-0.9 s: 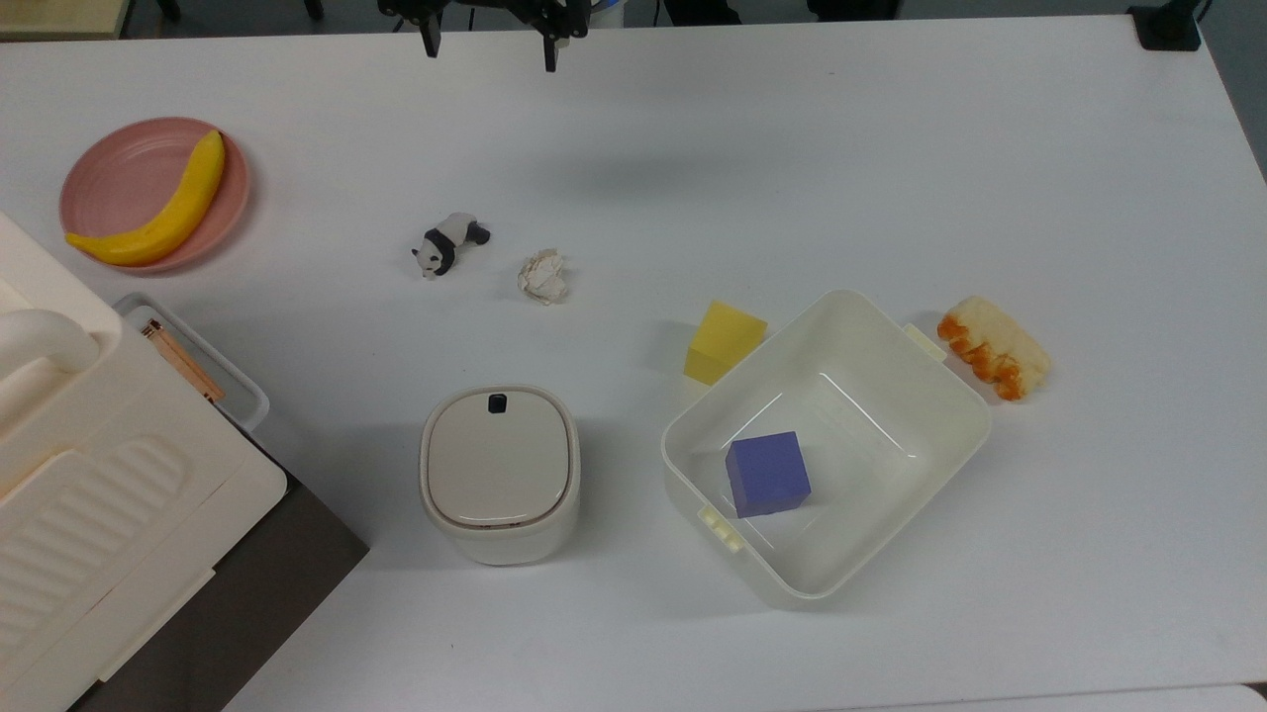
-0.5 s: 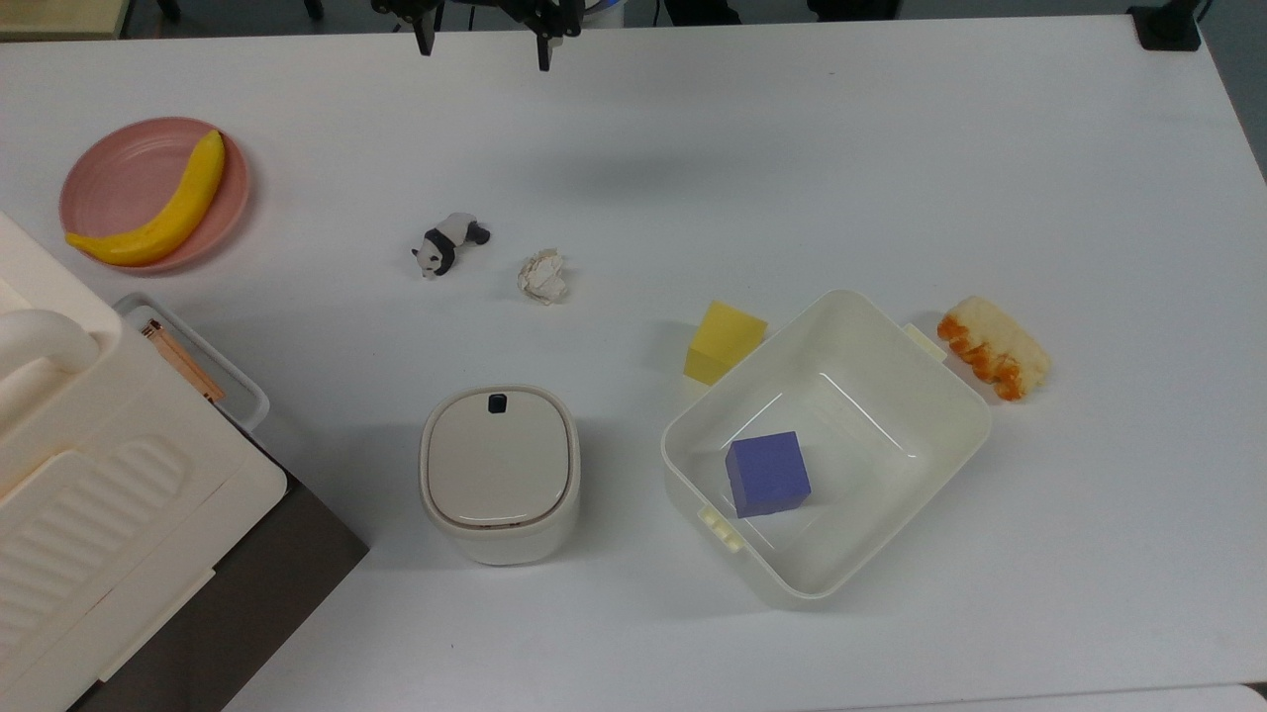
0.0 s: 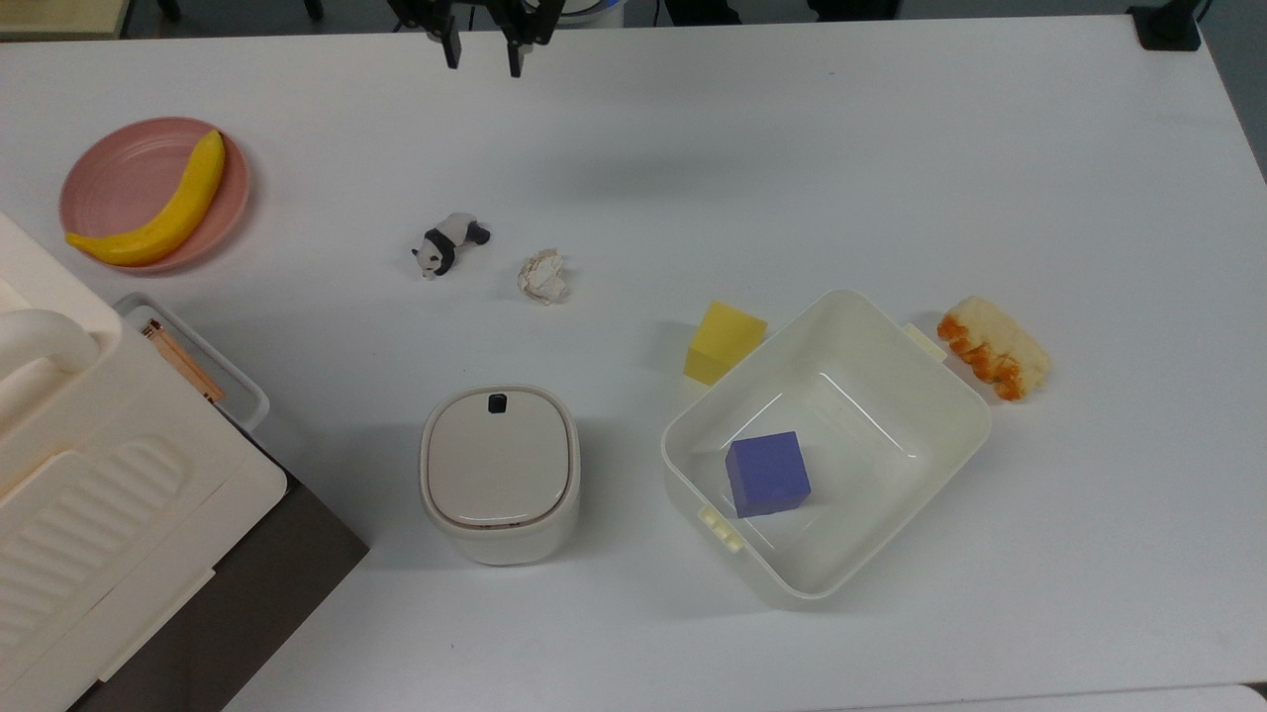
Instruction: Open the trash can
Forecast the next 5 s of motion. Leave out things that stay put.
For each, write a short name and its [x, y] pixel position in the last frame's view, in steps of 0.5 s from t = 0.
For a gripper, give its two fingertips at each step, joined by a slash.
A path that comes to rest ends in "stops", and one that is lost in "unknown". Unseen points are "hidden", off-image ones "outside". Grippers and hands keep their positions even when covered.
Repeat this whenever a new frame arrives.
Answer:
gripper: [458, 64]/[518, 71] [492, 71]/[493, 71] [486, 160]/[488, 160] [470, 321]/[471, 321] [494, 413]/[495, 413] [499, 428]/[500, 428] [486, 424]/[487, 424] [475, 287]/[477, 287] [473, 125]/[477, 125] [435, 95]/[519, 99] [423, 89]/[535, 95]

